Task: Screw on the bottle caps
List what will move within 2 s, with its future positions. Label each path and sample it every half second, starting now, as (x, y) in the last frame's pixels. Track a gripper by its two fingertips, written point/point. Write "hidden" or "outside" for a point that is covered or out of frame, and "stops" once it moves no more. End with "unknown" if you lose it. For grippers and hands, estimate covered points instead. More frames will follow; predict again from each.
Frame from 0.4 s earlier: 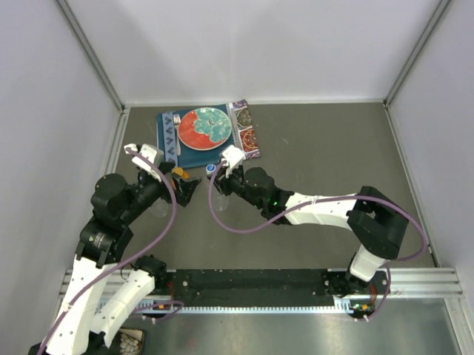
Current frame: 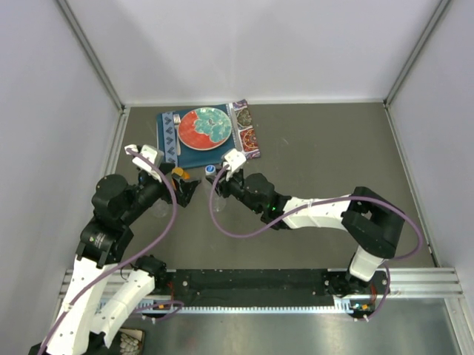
robot's right gripper: (209, 175)/(214, 171) (203, 183)/(216, 171) (202, 184)/(217, 170) (197, 183)/(216, 164) (199, 181)/(218, 161)

